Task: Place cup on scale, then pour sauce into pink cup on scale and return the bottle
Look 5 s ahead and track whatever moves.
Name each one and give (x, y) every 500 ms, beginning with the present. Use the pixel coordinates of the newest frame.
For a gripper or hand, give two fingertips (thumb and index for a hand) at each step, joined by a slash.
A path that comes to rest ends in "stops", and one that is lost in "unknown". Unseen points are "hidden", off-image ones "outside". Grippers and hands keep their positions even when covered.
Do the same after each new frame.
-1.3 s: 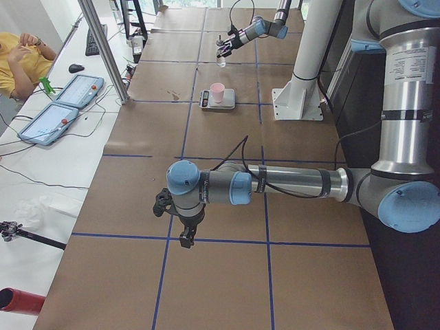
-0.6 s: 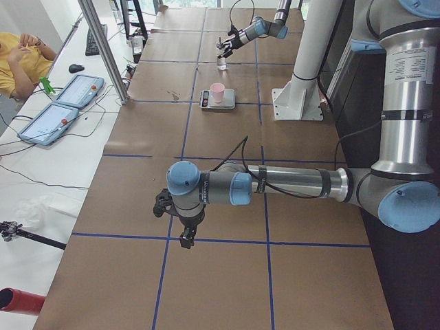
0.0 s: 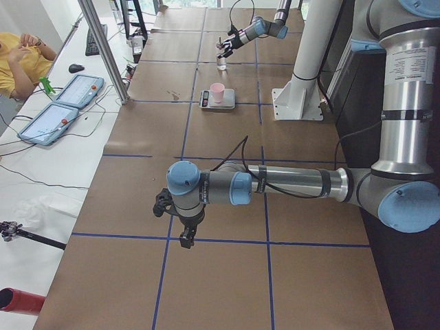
right gripper: (219, 58)/(218, 52) (221, 58)/(220, 51) (222, 59)/(221, 50) (226, 59)/(225, 50) (231, 59)/(229, 51) (226, 46)/(224, 37) (220, 32)/(217, 23) outside outside outside outside
hand on the left: (23, 43)/(31, 52) (23, 43)/(31, 51) (23, 43)/(31, 51) (22, 43)/(31, 51) (22, 43)/(30, 50) (19, 42)/(27, 48) (17, 41)/(24, 46) (18, 43)/(26, 47) (19, 43)/(27, 47) (20, 42)/(28, 46) (19, 42)/(26, 43)

